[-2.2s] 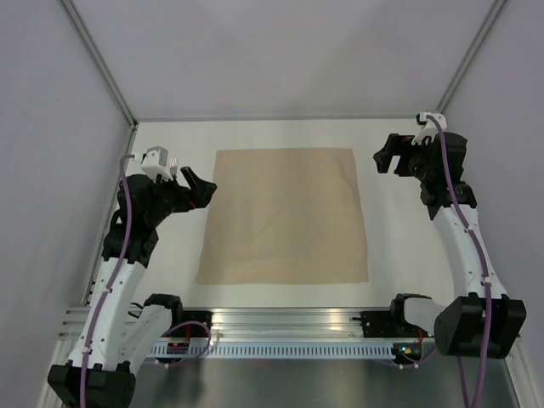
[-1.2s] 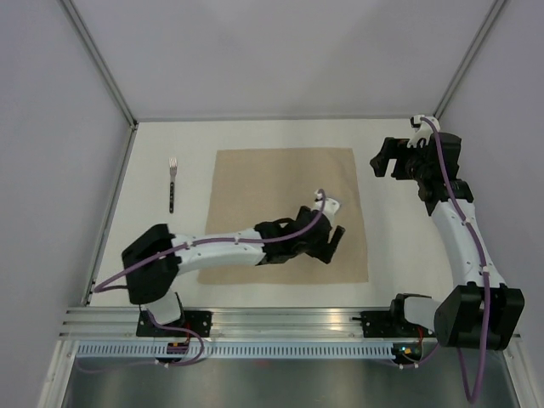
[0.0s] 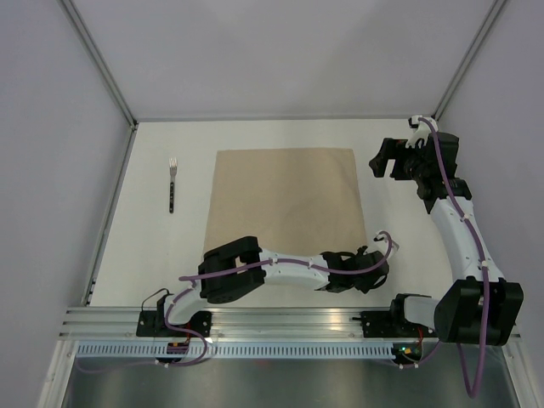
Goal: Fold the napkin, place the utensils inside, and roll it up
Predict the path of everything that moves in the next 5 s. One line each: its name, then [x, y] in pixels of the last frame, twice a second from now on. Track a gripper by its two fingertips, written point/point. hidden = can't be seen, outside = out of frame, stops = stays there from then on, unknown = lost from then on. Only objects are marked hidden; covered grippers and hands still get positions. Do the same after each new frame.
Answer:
beige cloth napkin: [284, 216] [289, 220] [295, 224] [293, 223] [284, 218] [275, 212] [270, 207] [268, 205] [268, 204] stops
robot's left gripper: [363, 273]/[372, 280] [371, 279]/[371, 279] [376, 284]/[376, 284] [366, 255]/[366, 255] [310, 204]/[310, 204] [267, 177]/[267, 177] [253, 158]/[253, 158] [250, 152]/[250, 152] [247, 147]/[247, 147] [245, 149]/[245, 149] [242, 149]/[242, 149]

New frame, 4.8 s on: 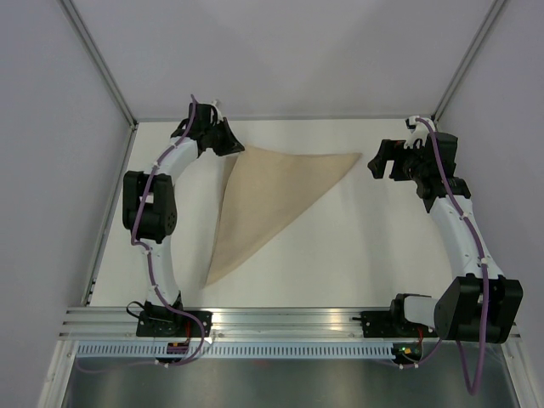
fork with black handle: hidden hidden hidden hidden [172, 185] [172, 185] [172, 185] [183, 179] [252, 167] [274, 198] [285, 212]
robot's left gripper: [243, 149]/[243, 149] [242, 150]/[242, 150] [241, 146]/[241, 146] [231, 152]/[242, 145] [174, 171]/[188, 161] [166, 187]/[179, 180] [171, 191]/[178, 187] [180, 182]/[180, 182] [256, 175]/[256, 175] [279, 211]/[279, 211] [284, 214]/[284, 214]

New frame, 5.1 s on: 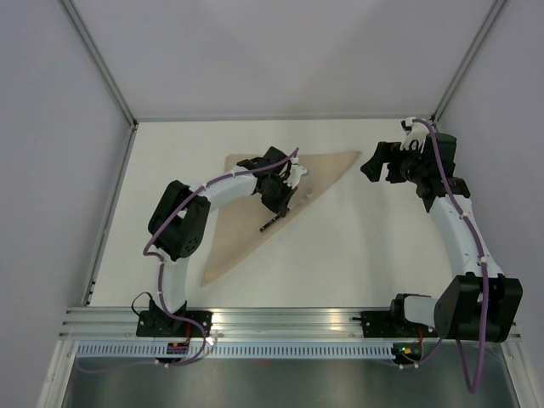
robot's left gripper: [284, 215]/[284, 215] [285, 218]/[285, 218] [285, 217]/[287, 219] [285, 217]/[287, 219] [285, 203]/[292, 209] [197, 140]/[212, 139] [147, 174]/[163, 169] [139, 182]/[155, 177] [136, 184]/[152, 179] [138, 186]/[154, 181] [140, 187]/[156, 182]
robot's right gripper: [363, 167]/[387, 165] [363, 167]/[387, 165] [363, 167]/[387, 165] [363, 167]/[387, 165] [361, 167]/[386, 164] [274, 220]/[287, 198] [234, 287]/[234, 265] [215, 293]/[215, 273] [211, 292]/[210, 274] [209, 285]/[209, 279] [209, 279]/[209, 279]

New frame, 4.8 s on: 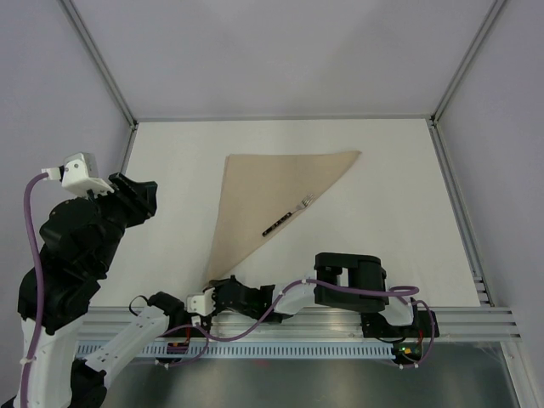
beige cloth napkin: [264, 202] [265, 202] [268, 198] [271, 194] [275, 189] stops
robot's left gripper: [139, 187]/[155, 181] [140, 187]/[156, 181] [151, 183]/[167, 178] [173, 177]/[188, 173] [202, 184]/[216, 181] [225, 193]/[236, 191] [238, 198]/[249, 196] [246, 206]/[257, 204] [250, 211]/[260, 210] stops
robot's right gripper: [210, 280]/[210, 280] [207, 273]/[207, 273] [216, 244]/[216, 244] [257, 201]/[257, 201] [289, 188]/[289, 188] [300, 187]/[300, 187] [305, 193]/[305, 193] [310, 195]/[314, 191] [320, 175]/[330, 170] [345, 164]/[358, 162] [353, 159]/[365, 162]

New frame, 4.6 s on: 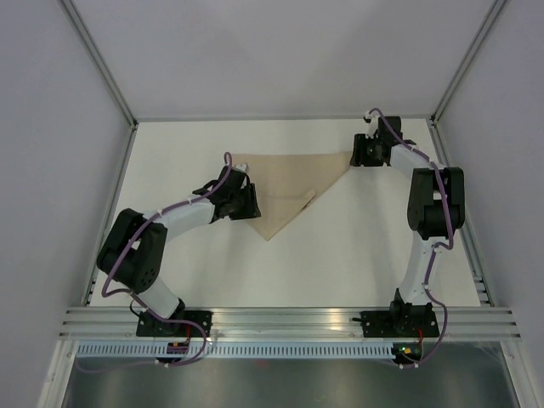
beige cloth napkin: [276, 187] [276, 187] [276, 187] [276, 187] [276, 187] [276, 187] [276, 186] [272, 188] [268, 191] stops
robot's left gripper: [250, 215]/[260, 214] [250, 215]/[260, 214] [250, 215]/[260, 214] [250, 215]/[260, 214] [250, 215]/[260, 214] [250, 215]/[260, 214] [250, 216]/[260, 214] [248, 205]/[257, 203] [235, 191]/[243, 189] [231, 194]/[239, 191] [230, 194]/[239, 191]
robot's right gripper: [350, 163]/[363, 163] [351, 158]/[362, 162] [349, 155]/[357, 160] [351, 155]/[358, 161] [352, 154]/[358, 161] [353, 154]/[357, 159] [353, 154]/[353, 154] [328, 144]/[328, 144] [275, 193]/[275, 193] [267, 216]/[267, 216] [267, 229]/[268, 225]

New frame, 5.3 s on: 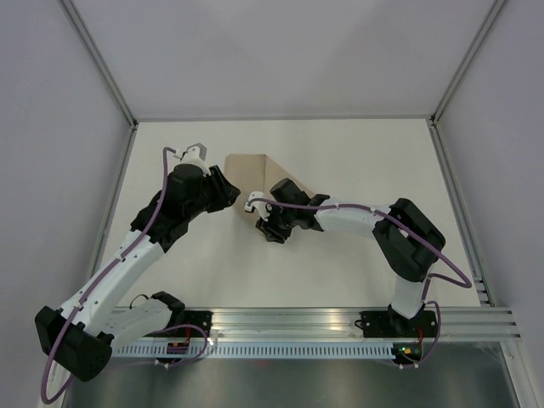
beige cloth napkin: [267, 193] [267, 193] [267, 193] [267, 193] [270, 195] [274, 197] [276, 198] stops
robot's left gripper: [229, 193]/[239, 190] [233, 202]/[240, 200] [224, 214]/[224, 214] [225, 210]/[225, 210] [232, 198]/[232, 198] [242, 191]/[242, 191] [255, 189]/[256, 189] [234, 176]/[242, 173] [227, 172]/[237, 169] [204, 176]/[217, 173] [202, 184]/[216, 181]
robot's right gripper: [267, 239]/[270, 230] [271, 204]/[278, 192] [305, 176]/[311, 172] [312, 183]/[316, 180] [310, 197]/[313, 194] [313, 216]/[315, 214] [314, 228]/[316, 225] [325, 213]/[329, 208] [317, 198]/[326, 185] [293, 226]/[296, 211] [277, 240]/[279, 224]

